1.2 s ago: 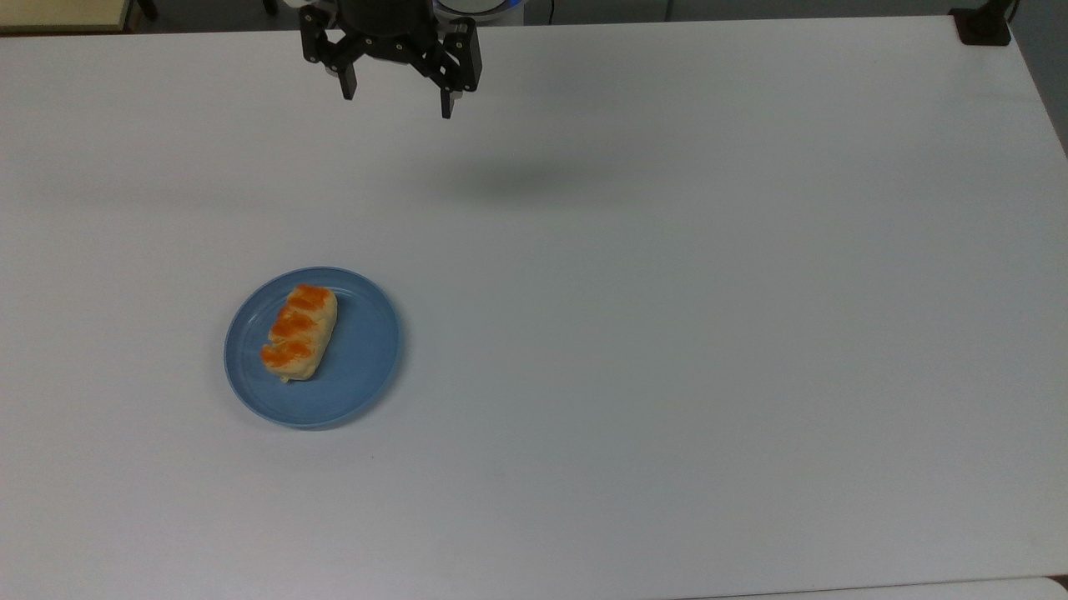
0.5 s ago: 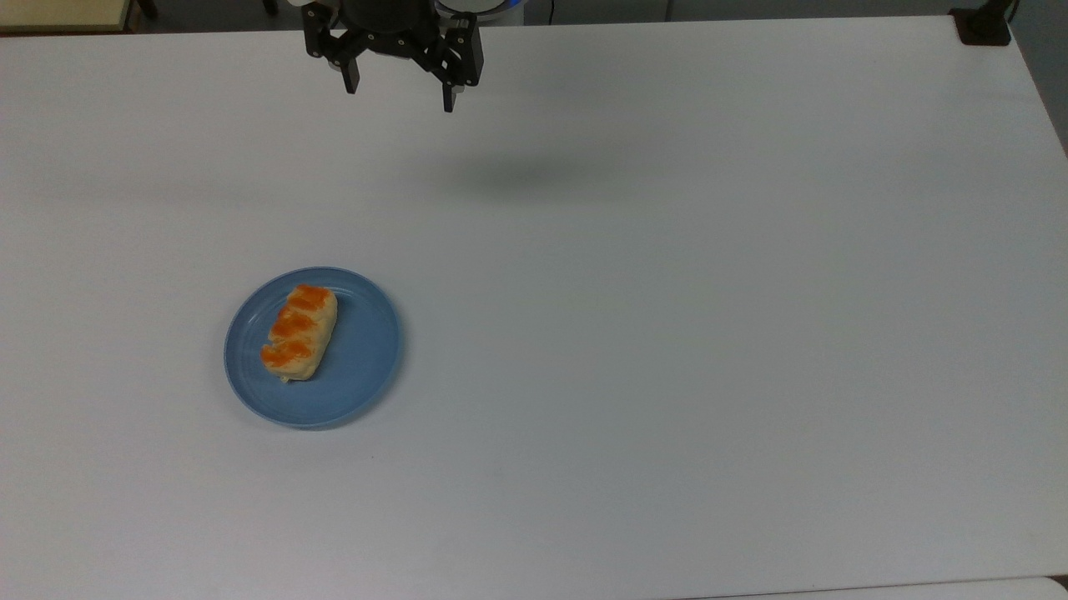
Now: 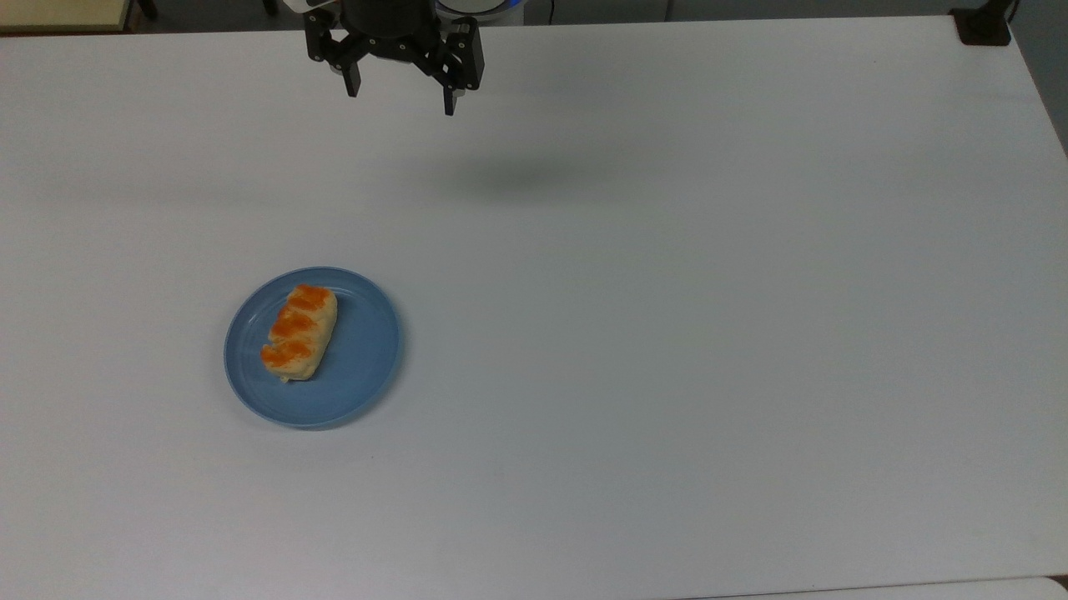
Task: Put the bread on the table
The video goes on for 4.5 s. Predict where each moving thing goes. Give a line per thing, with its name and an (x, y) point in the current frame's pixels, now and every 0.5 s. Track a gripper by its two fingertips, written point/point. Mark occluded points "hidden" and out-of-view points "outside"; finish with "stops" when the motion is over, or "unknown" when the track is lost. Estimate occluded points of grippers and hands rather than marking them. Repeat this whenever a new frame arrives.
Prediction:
golden bread roll: (300, 333) (300, 333) (300, 333) (300, 333) (300, 333) (300, 333) (306, 322) (477, 293) (554, 298) (557, 300)
gripper: (357, 91)/(445, 107) (361, 93)/(449, 108) (362, 105)/(448, 120) (301, 217)/(380, 239) (270, 295)/(343, 320) (265, 317)/(332, 341) (284, 330)/(312, 339) (472, 283)/(507, 286) (535, 299)/(577, 299) (504, 217)/(582, 218)

